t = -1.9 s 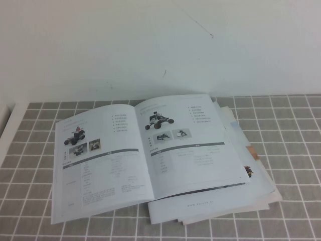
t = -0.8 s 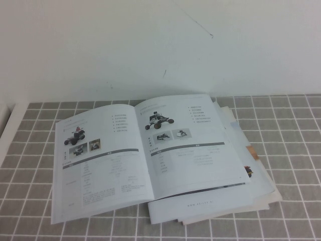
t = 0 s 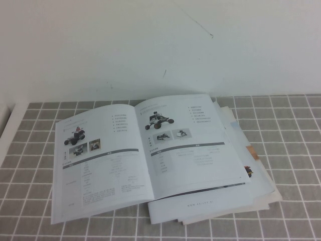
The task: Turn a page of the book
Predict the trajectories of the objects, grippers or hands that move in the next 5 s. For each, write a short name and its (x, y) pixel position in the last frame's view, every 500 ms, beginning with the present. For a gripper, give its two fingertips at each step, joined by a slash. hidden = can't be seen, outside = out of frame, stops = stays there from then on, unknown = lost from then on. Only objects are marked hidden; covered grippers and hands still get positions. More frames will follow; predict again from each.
robot's left gripper: outside outside outside outside outside outside outside (76, 129)/(76, 129) (100, 164)/(100, 164) (106, 177)/(106, 177) (106, 178)/(106, 178)
robot's right gripper: outside outside outside outside outside outside outside (288, 87)/(288, 87) (234, 123)/(234, 123) (227, 129)/(227, 129) (223, 148)/(230, 147)

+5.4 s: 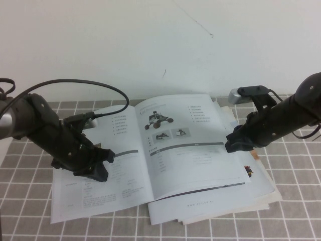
printed book page: (188, 143) (188, 142) (185, 136) (177, 129) (168, 124) (160, 120) (152, 120) (145, 120) (127, 129) (107, 151) (99, 163)
robot's left gripper: (106, 178)/(106, 178) (106, 178)/(106, 178) (106, 178)/(106, 178) (106, 178)/(106, 178) (106, 178)/(106, 178) (106, 178)/(106, 178) (106, 178)/(106, 178) (107, 176)/(107, 176) (101, 104)/(101, 104) (95, 67)/(95, 67) (70, 41)/(70, 41)
robot's right gripper: (227, 148)/(234, 147) (227, 153)/(233, 151) (219, 151)/(226, 150) (207, 132)/(212, 131) (183, 104)/(187, 103) (179, 98)/(181, 97) (177, 97)/(179, 97) (151, 119)/(153, 117) (145, 101)/(146, 100) (115, 135)/(118, 131) (208, 33)/(208, 32)

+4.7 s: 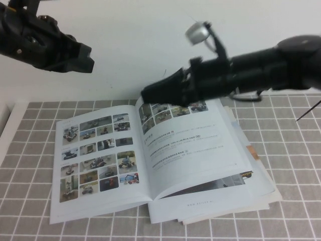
robot's left gripper: (92, 64)/(92, 64) (46, 42)/(46, 42) outside outside outside outside outside outside outside stops
robot's right gripper: (142, 97)/(145, 93) (248, 34)/(248, 33) outside outside outside outside outside outside outside outside outside

